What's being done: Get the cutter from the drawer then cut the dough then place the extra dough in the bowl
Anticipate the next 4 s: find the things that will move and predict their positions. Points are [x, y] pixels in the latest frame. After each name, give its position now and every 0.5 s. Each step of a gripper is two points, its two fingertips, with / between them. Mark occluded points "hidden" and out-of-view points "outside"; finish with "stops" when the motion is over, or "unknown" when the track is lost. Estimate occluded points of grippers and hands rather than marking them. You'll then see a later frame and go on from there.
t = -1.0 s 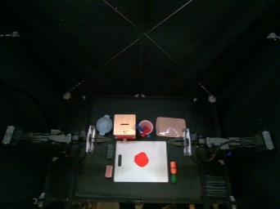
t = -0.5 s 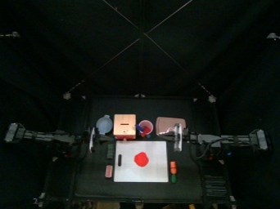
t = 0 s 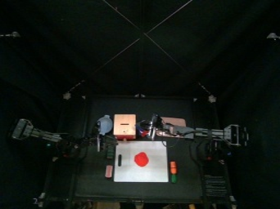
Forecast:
wooden drawer with red front: [125, 132] [125, 132] [125, 132] [125, 132] [125, 132] [125, 132] [125, 134] [125, 137] [126, 140]
left gripper: [118, 144]/[118, 143] [121, 144]/[121, 143] [122, 142]/[122, 140] [124, 143]/[125, 139] [125, 142]/[125, 139] [126, 141]/[126, 139] [126, 141]/[126, 140] [127, 145]/[127, 144] [127, 149]/[127, 148]
right gripper: [141, 135]/[140, 127] [132, 130]/[126, 120] [127, 128]/[124, 120] [127, 129]/[125, 122] stops

